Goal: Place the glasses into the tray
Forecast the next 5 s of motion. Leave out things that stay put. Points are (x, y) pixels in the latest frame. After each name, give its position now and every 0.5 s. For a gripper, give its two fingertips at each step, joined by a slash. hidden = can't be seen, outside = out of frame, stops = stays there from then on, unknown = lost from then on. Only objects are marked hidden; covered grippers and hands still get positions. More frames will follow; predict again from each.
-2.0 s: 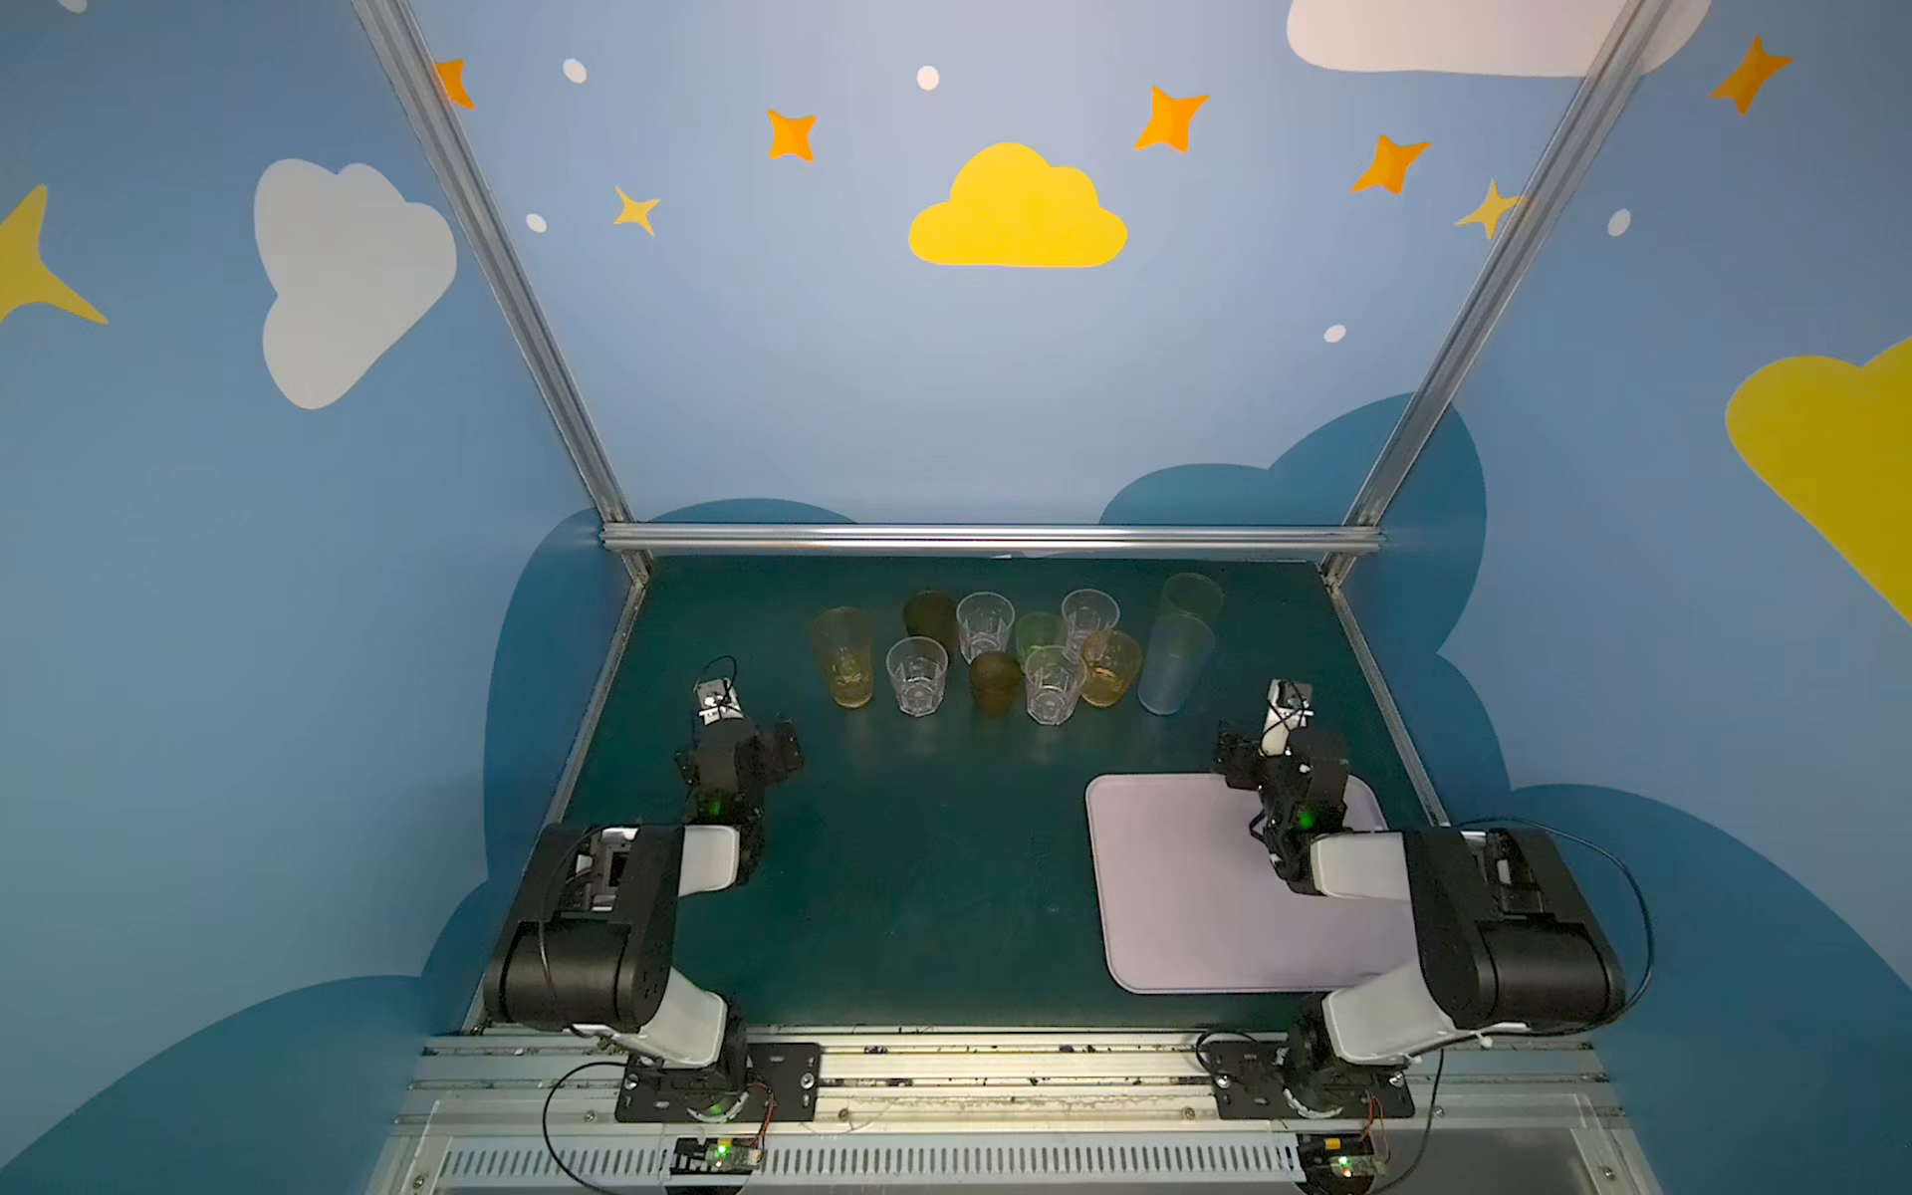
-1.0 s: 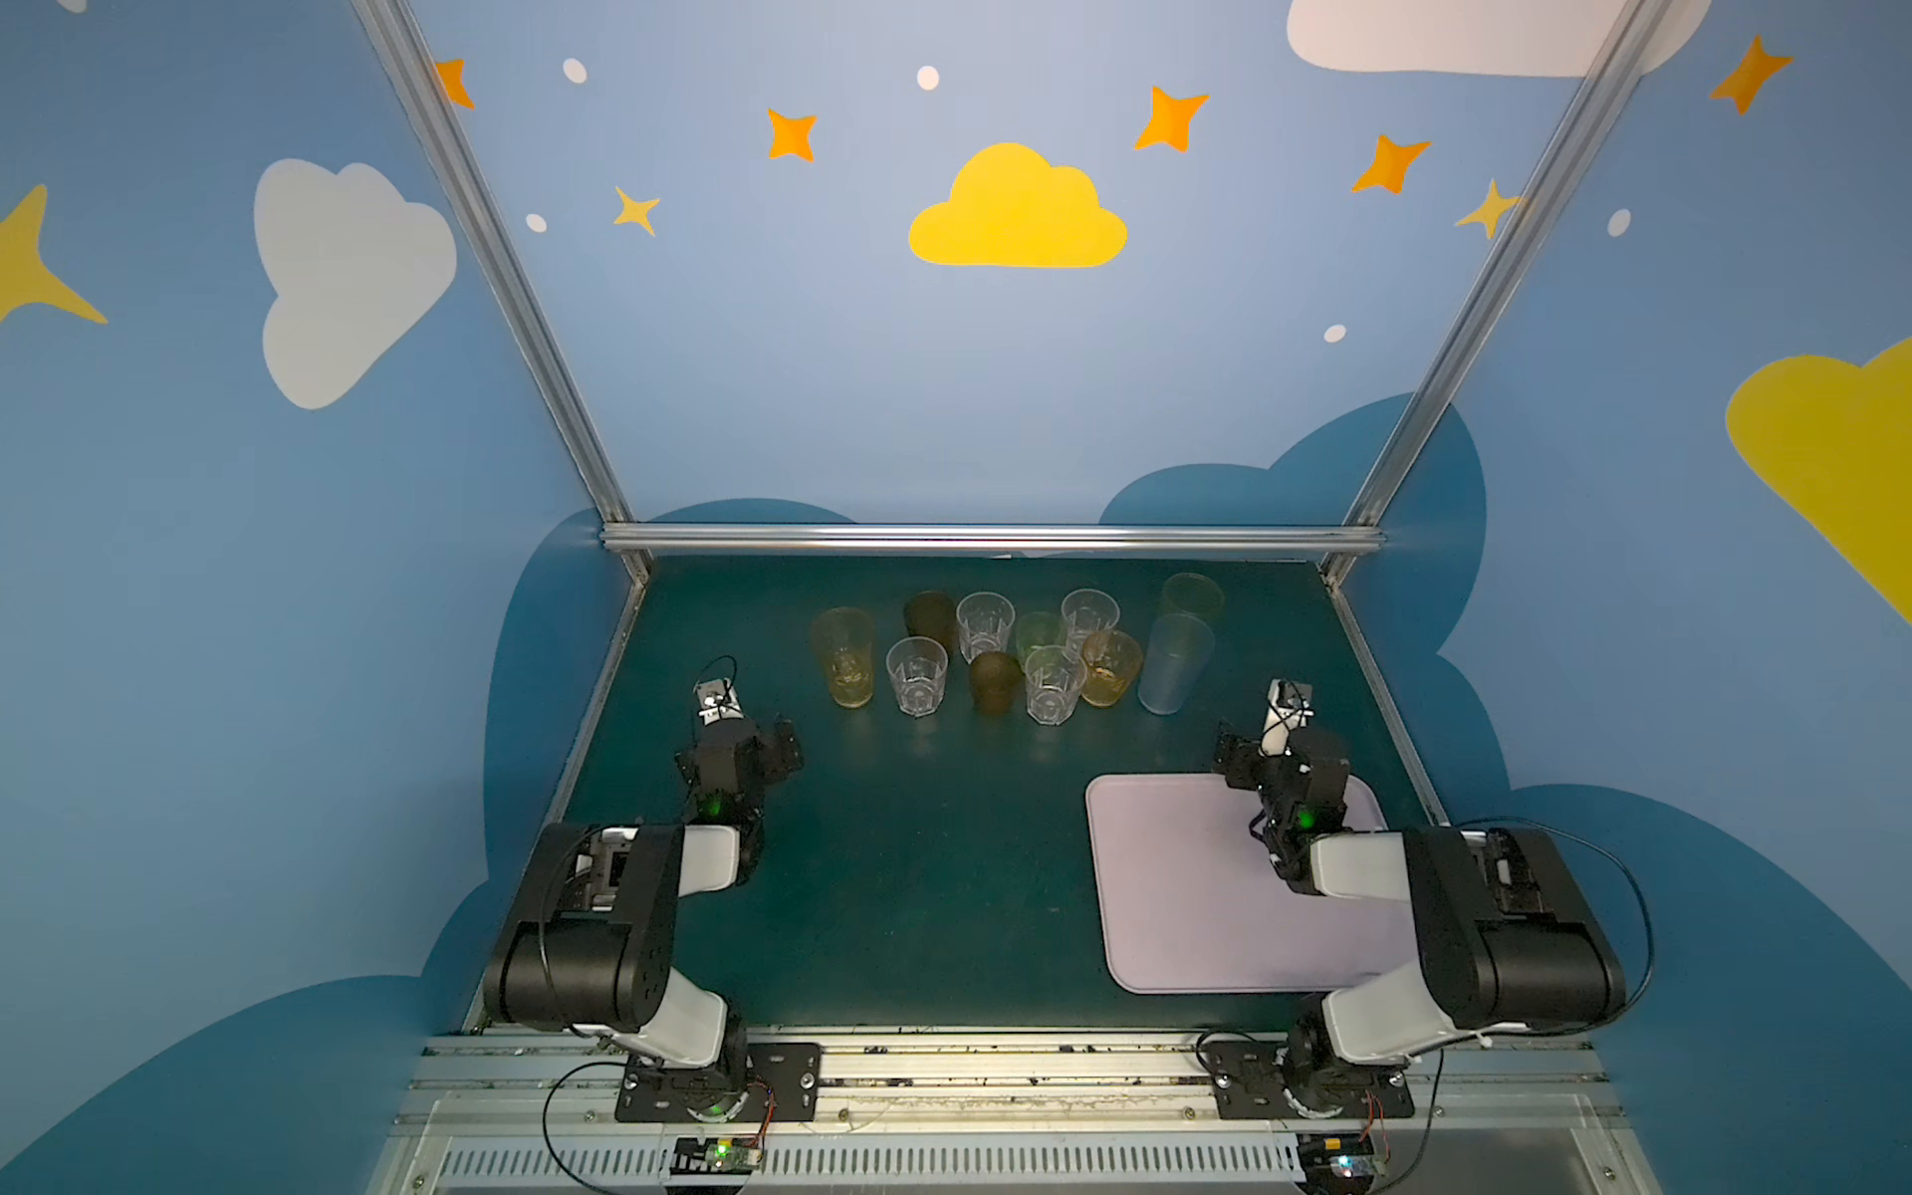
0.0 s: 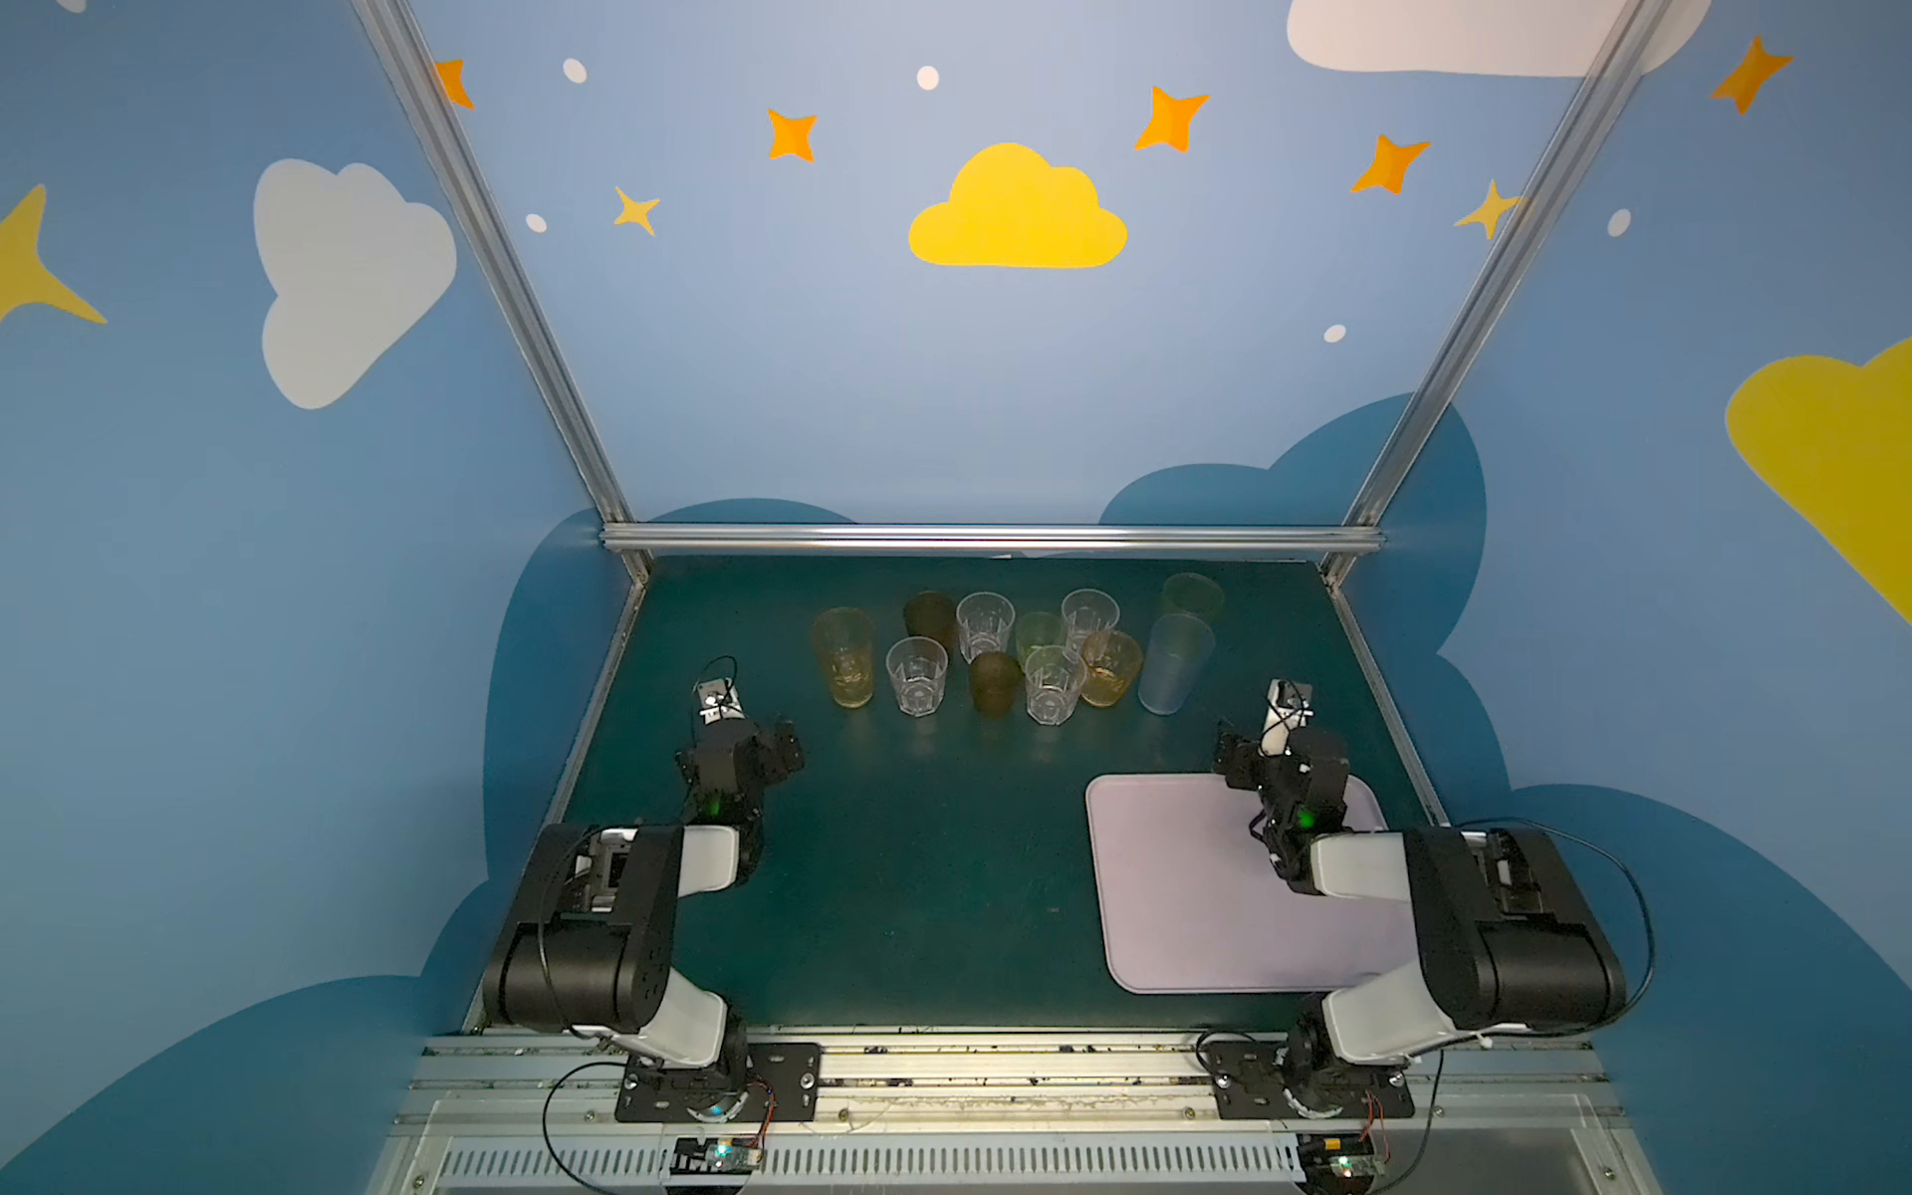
lilac tray: (1249, 878) (1249, 878) (1249, 878) (1249, 878) (1249, 878) (1249, 878) (1249, 878) (1236, 878) (1170, 878) stops
left gripper: (681, 750)/(789, 726) (696, 740)/(814, 714) (721, 764)/(843, 736) (722, 808)/(830, 787) (720, 816)/(828, 792) (722, 818)/(829, 796) (723, 819)/(829, 799) (723, 819)/(824, 802) (723, 821)/(822, 806) (734, 822)/(827, 809) (830, 824)/(892, 832)
right gripper: (1222, 732)/(1329, 747) (1244, 715)/(1359, 734) (1212, 744)/(1299, 753) (1129, 805)/(1177, 787) (1094, 850)/(1124, 820) (1095, 874)/(1111, 842) (1094, 889)/(1101, 860) (1076, 882)/(1084, 864) (1017, 870)/(1023, 852) (993, 836)/(1019, 798) (1089, 859)/(1128, 837)

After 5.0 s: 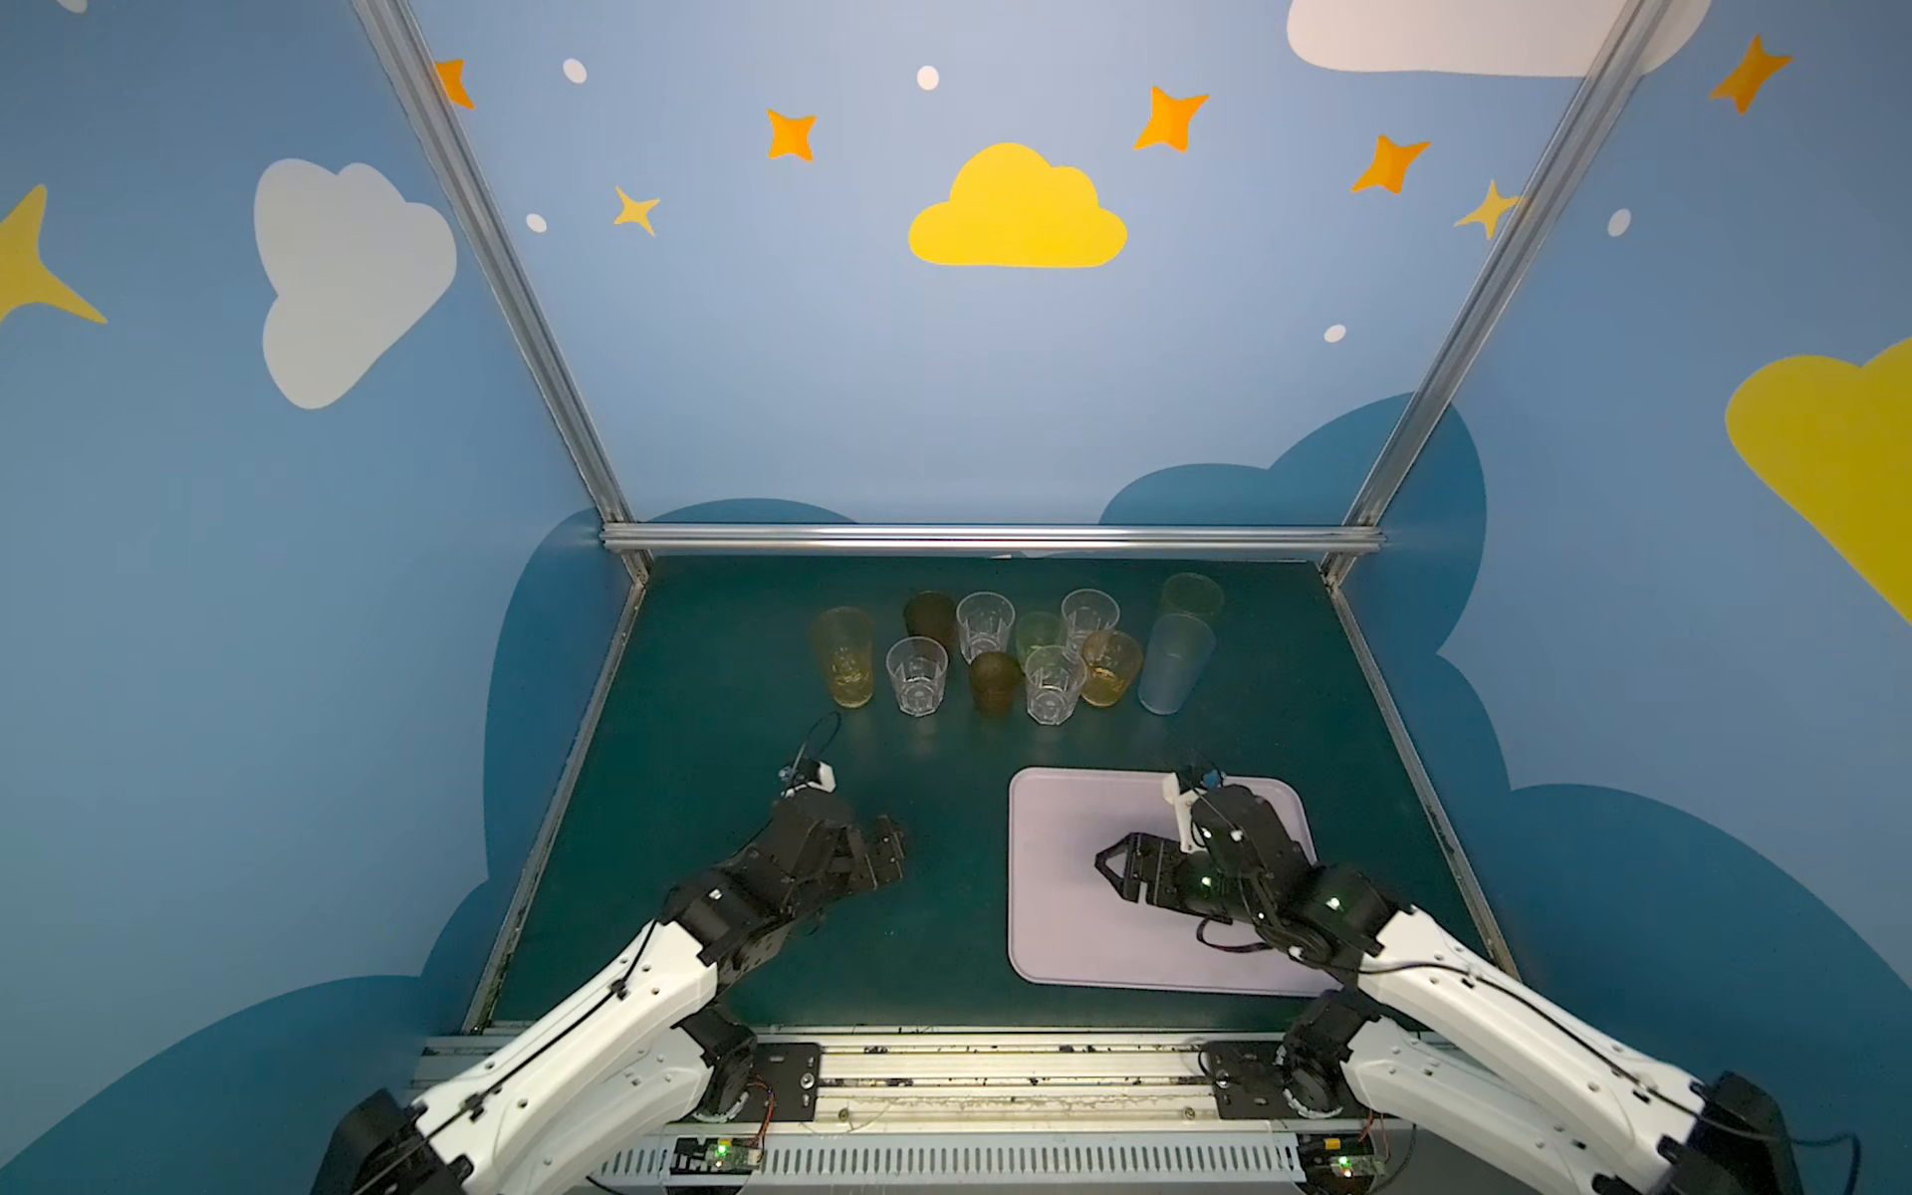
lilac tray: (1162, 875) (1162, 875) (1162, 875) (1160, 875) (1157, 875) (1115, 875) (1041, 875) (1007, 875) stops
left gripper: (836, 825)/(896, 834) (962, 818)/(984, 865) (1008, 835)/(1009, 883) (1009, 852)/(1006, 887) (1007, 863)/(1004, 887) (966, 865)/(963, 887) (891, 862)/(888, 885) (857, 855)/(855, 880) (850, 826)/(868, 854) (875, 802)/(901, 824) (913, 784)/(944, 795)
right gripper: (1096, 860)/(1135, 839) (1112, 876)/(1160, 862) (1117, 881)/(1168, 871) (1120, 882)/(1171, 873) (1125, 884)/(1176, 875) (1126, 884)/(1177, 875) (1126, 884)/(1177, 875) (1128, 878)/(1175, 865) (1107, 822)/(1147, 799) (1083, 756)/(1116, 727) (1061, 689)/(1084, 657)

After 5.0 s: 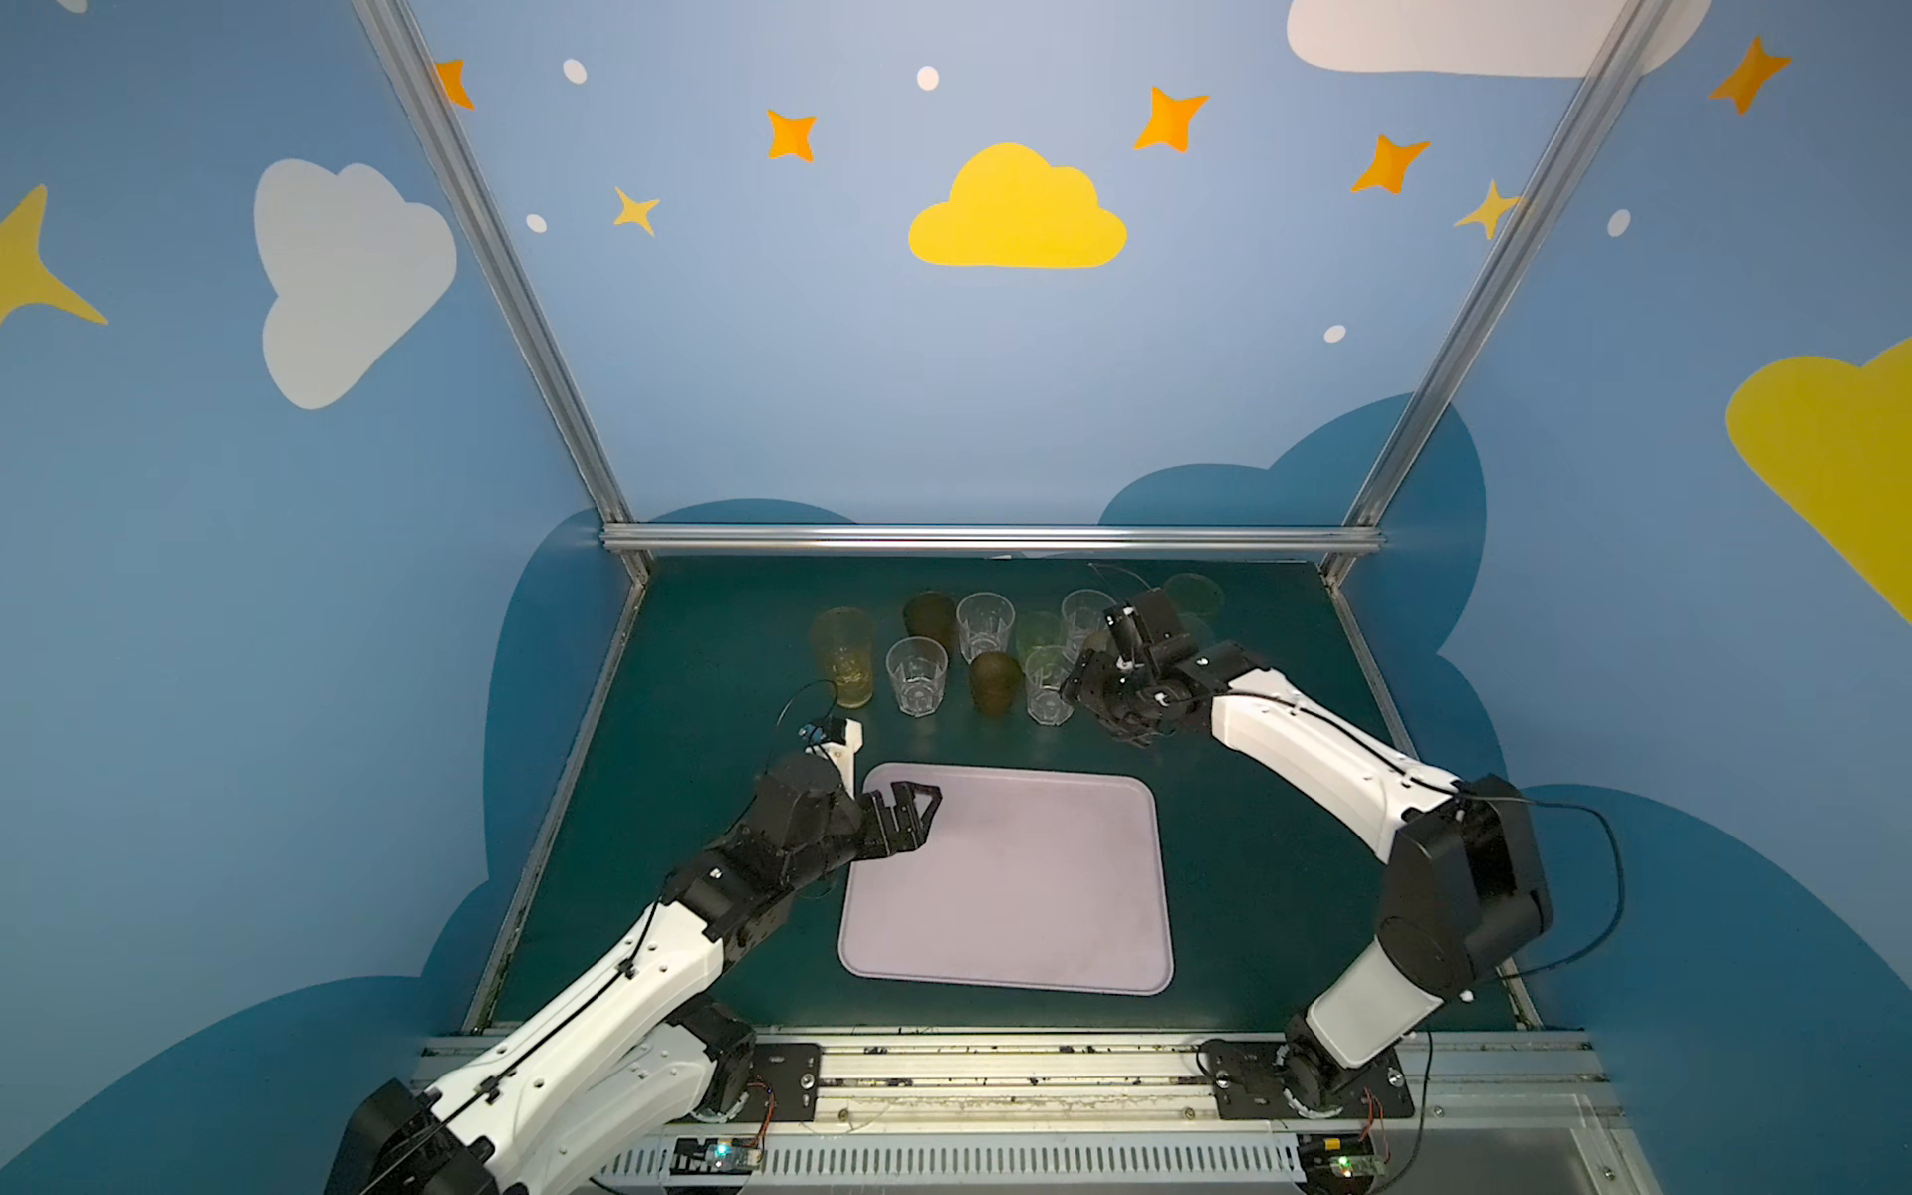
clear faceted glass: (1052, 684) (1052, 684) (1052, 684) (1046, 687) (1043, 681) (1040, 684) (1064, 723) (1089, 761) (1114, 810) (1134, 890) (1125, 924)
left gripper: (911, 783)/(941, 795) (944, 795)/(980, 807) (941, 795)/(971, 804) stops
right gripper: (1061, 690)/(1084, 657) (1064, 678)/(1081, 660) (1064, 675)/(1079, 666) (1061, 678)/(1072, 672) (1058, 678)/(1070, 672) (1055, 681)/(1067, 675) (1081, 721)/(1093, 714) (1108, 760)/(1120, 752) (1135, 809)/(1147, 800) (1154, 887)/(1166, 878) (1145, 922)/(1157, 912)

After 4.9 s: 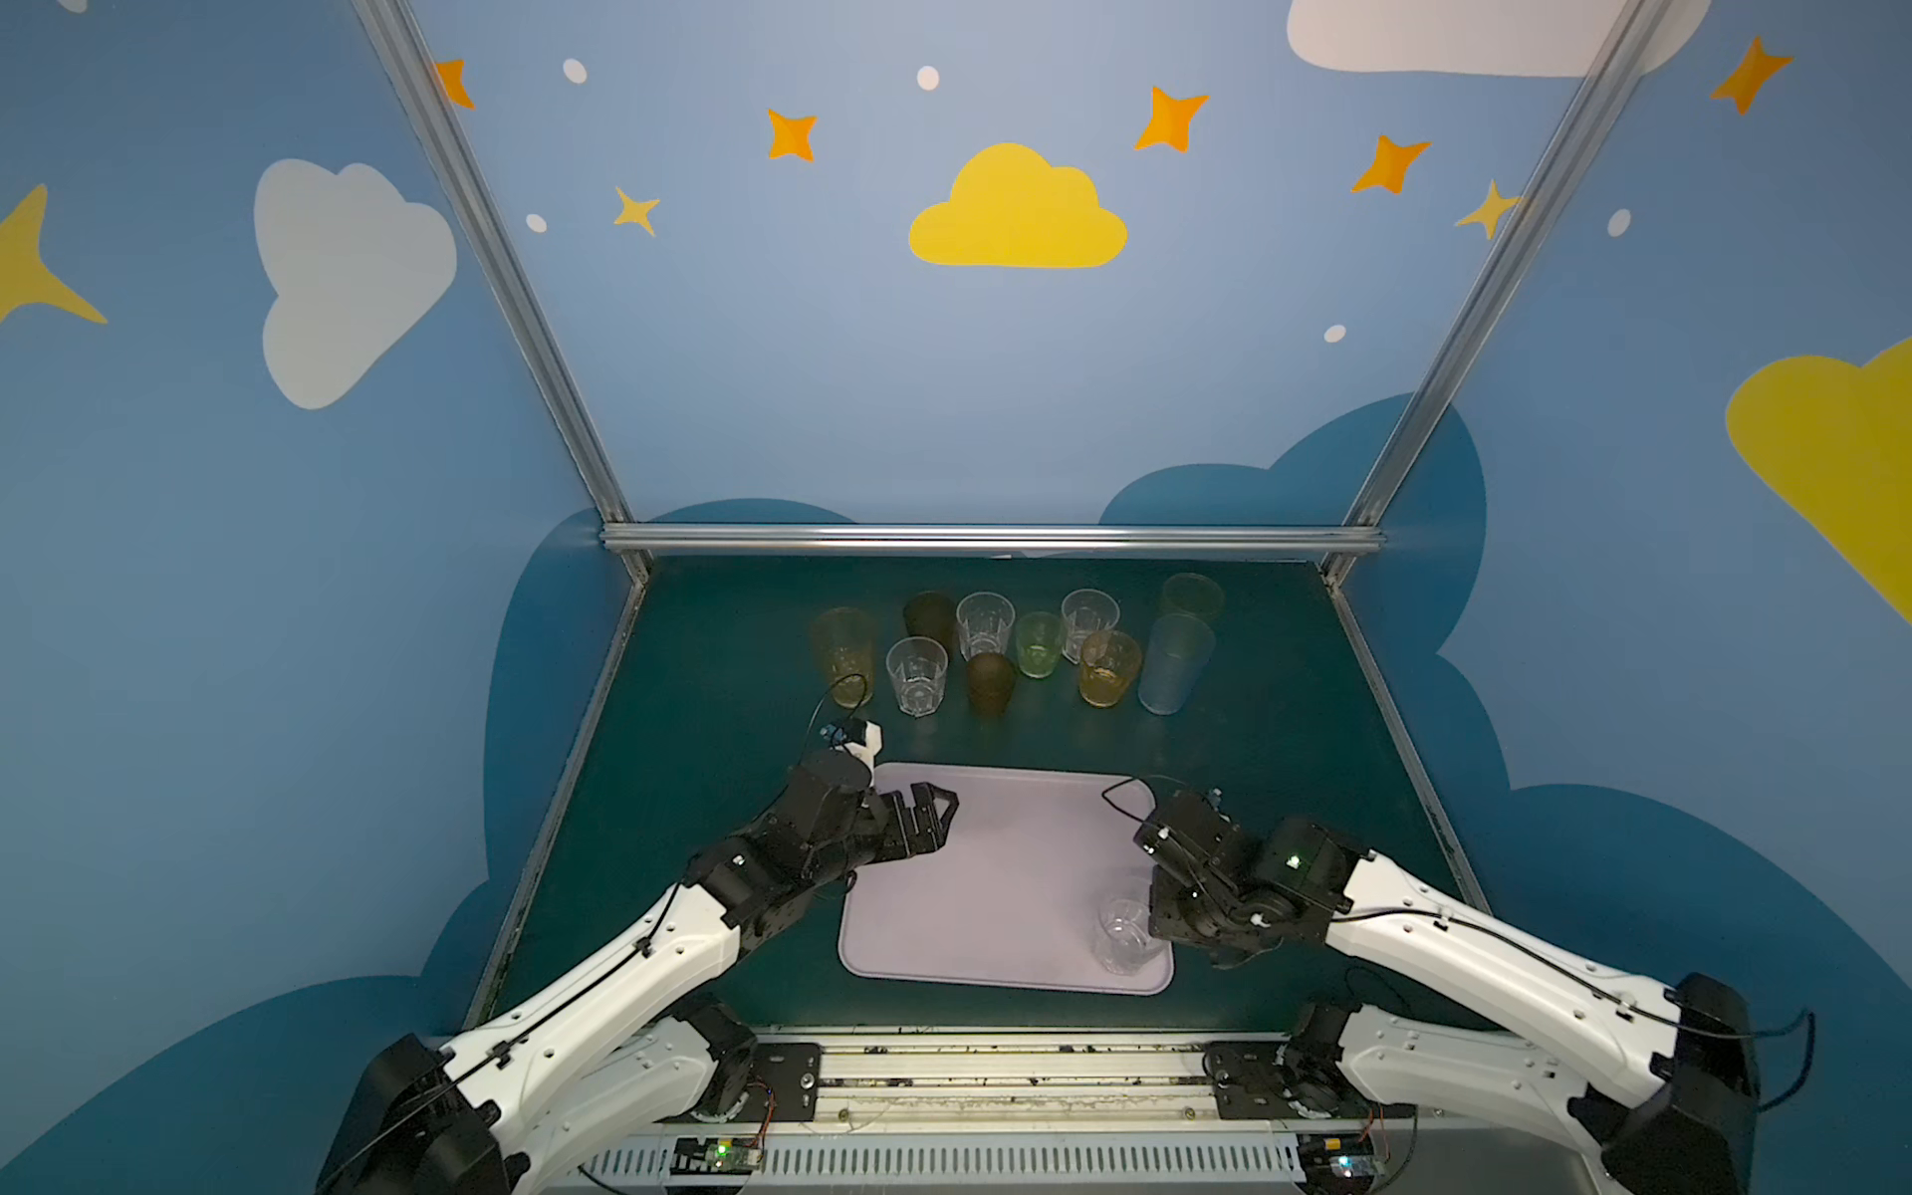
left gripper: (929, 783)/(959, 798) (932, 783)/(962, 798) (953, 753)/(977, 771) (966, 712)/(985, 737) (980, 689)/(1000, 714) (1002, 685)/(1035, 704) (1009, 682)/(1050, 695) (1006, 681)/(1045, 695) (1004, 678)/(1041, 690) (1006, 681)/(1030, 693) (1008, 682)/(1025, 693)
right gripper: (1147, 923)/(1159, 914) (1135, 917)/(1150, 905) (1117, 890)/(1147, 860) (1124, 886)/(1162, 867) (1138, 887)/(1182, 876) (1146, 887)/(1191, 878) (1154, 890)/(1199, 881) (1163, 890)/(1205, 881) (1169, 891)/(1211, 881) stops

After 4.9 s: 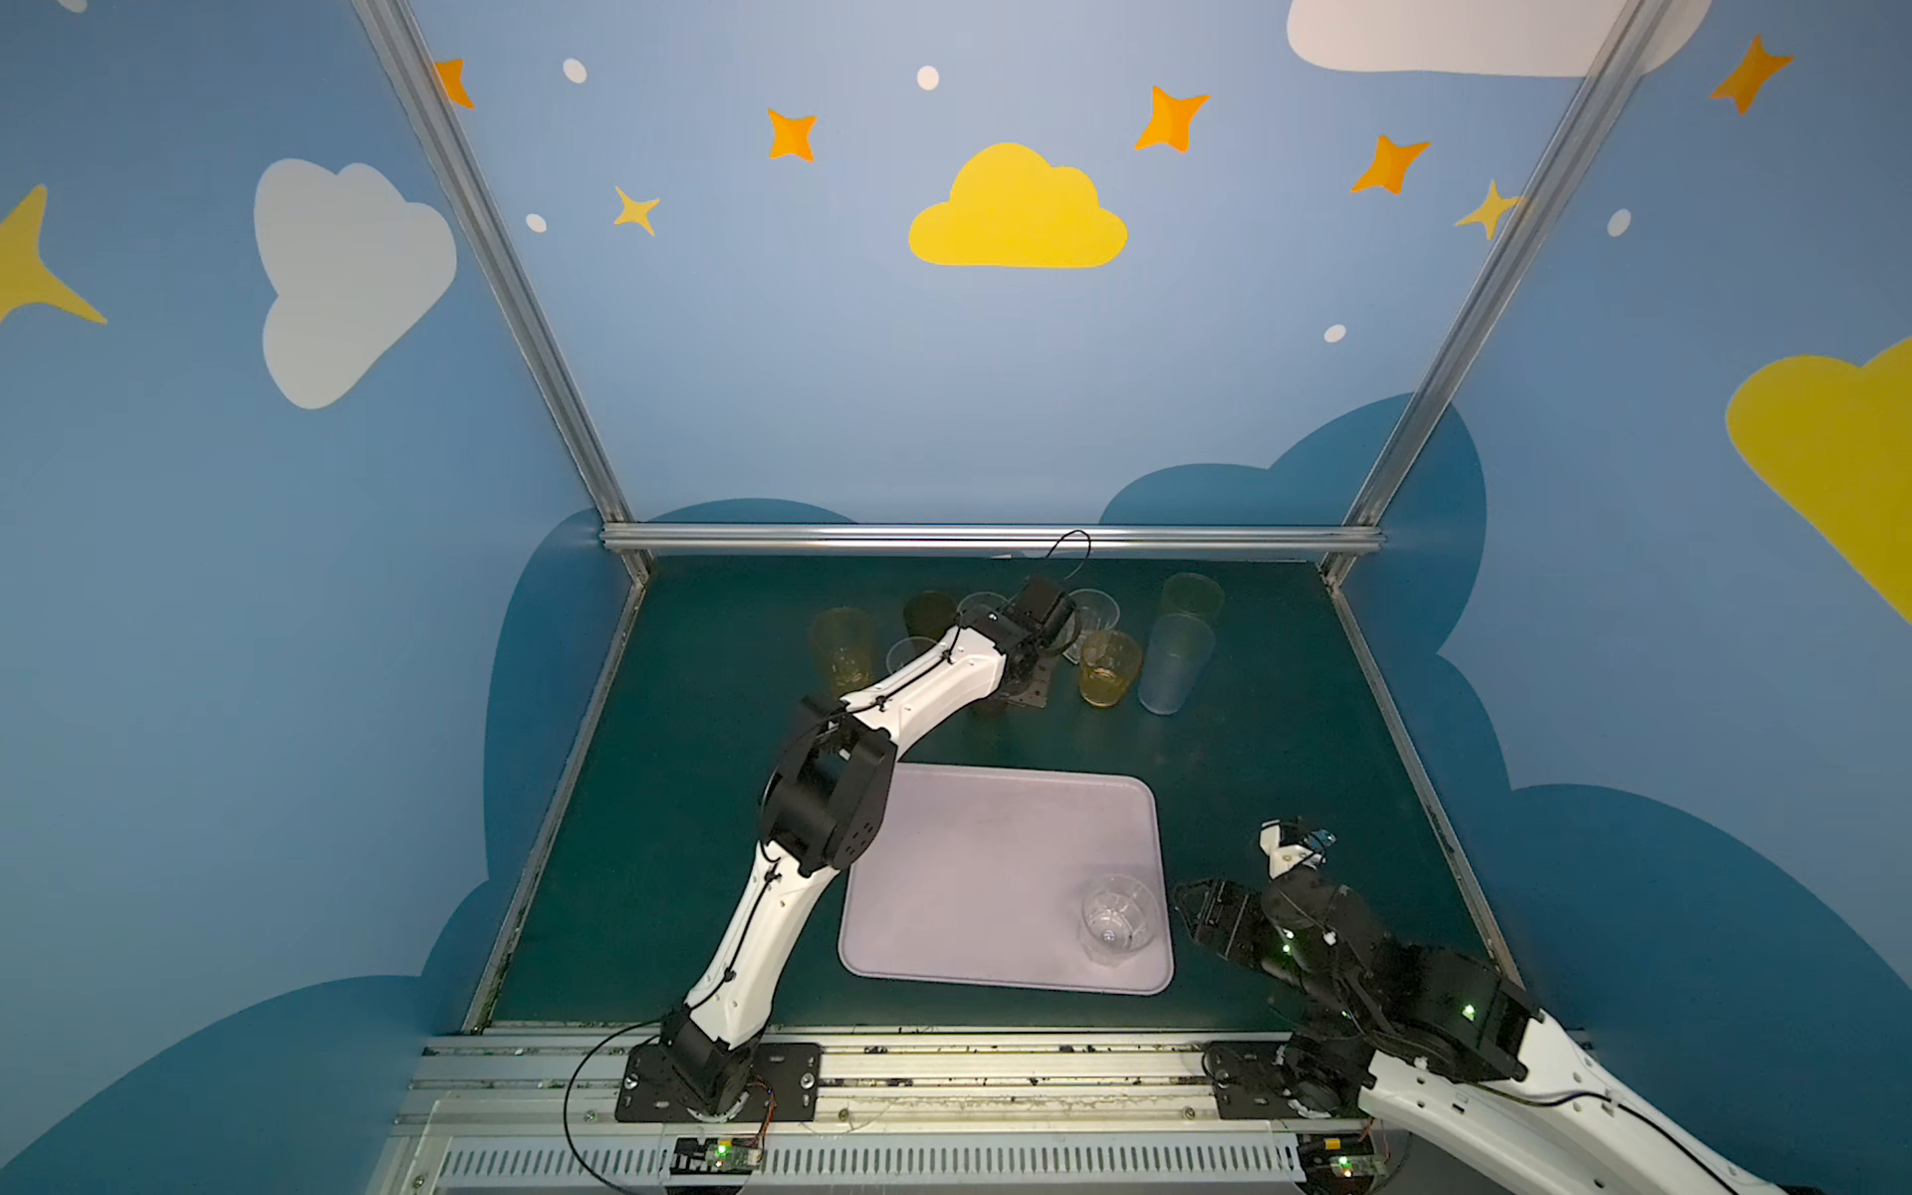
short brown glass: (989, 684) (994, 687) hidden hidden hidden hidden hidden (1102, 845) stops
left gripper: (1007, 681)/(1025, 693) (1012, 684)/(1030, 696) (1019, 693)/(1037, 705) (1049, 757)/(1067, 769) (1091, 819)/(1109, 828) (1101, 831)/(1118, 839) (1112, 842)/(1127, 849) (1123, 848)/(1138, 854) (1129, 848)/(1144, 854) stops

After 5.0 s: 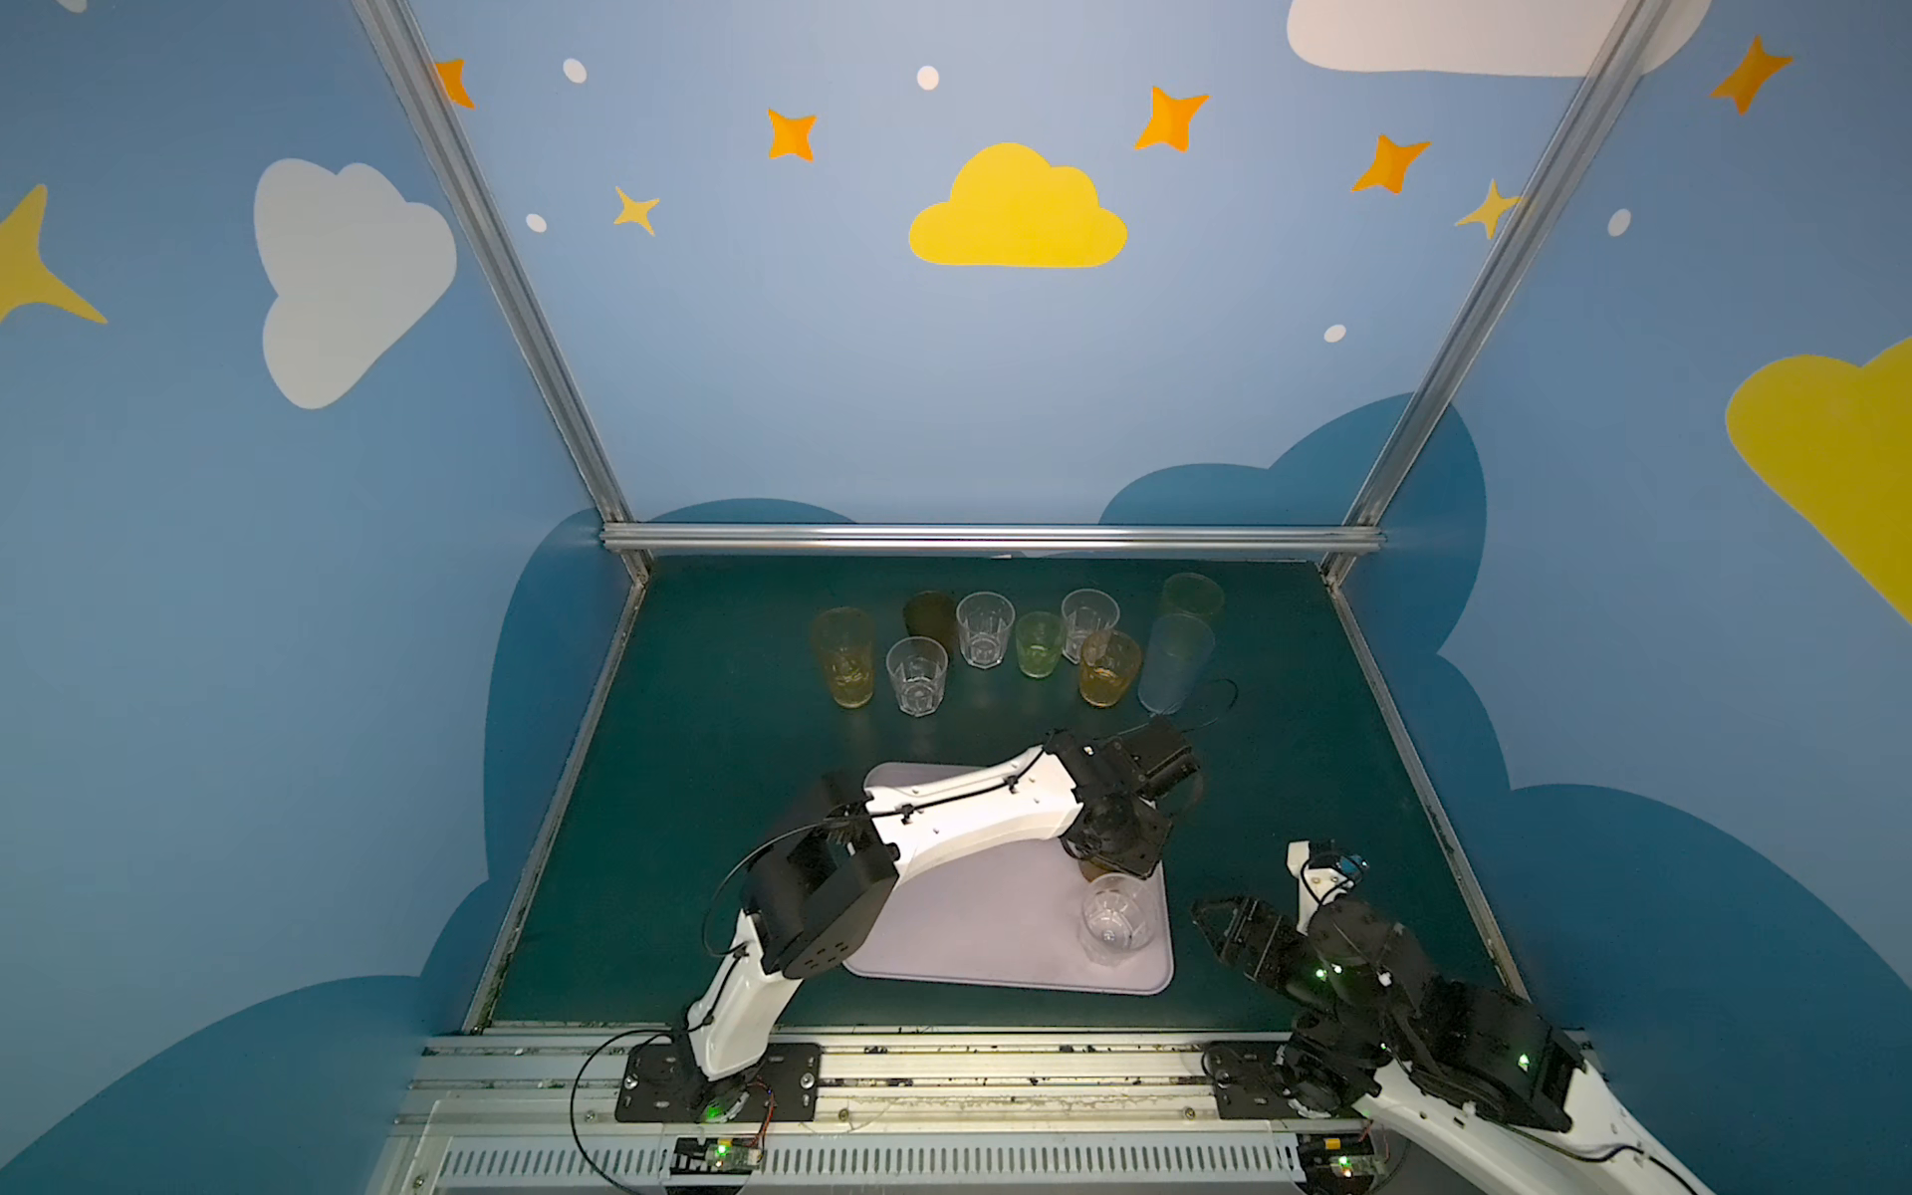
left gripper: (1123, 845)/(1153, 857) (1117, 822)/(1145, 834) (1059, 802)/(1078, 831) (966, 783)/(971, 840) (951, 800)/(952, 851) (948, 824)/(969, 843) (946, 826)/(971, 837) (944, 825)/(971, 831) (944, 821)/(974, 827) stops
right gripper: (1195, 905)/(1243, 896) (1193, 901)/(1241, 894) (1160, 859)/(1203, 843) (1107, 793)/(1142, 760) (1075, 724)/(1106, 690) (1062, 694)/(1087, 659) (1059, 685)/(1082, 650) (1058, 679)/(1079, 646) (1063, 669)/(1080, 638) stops

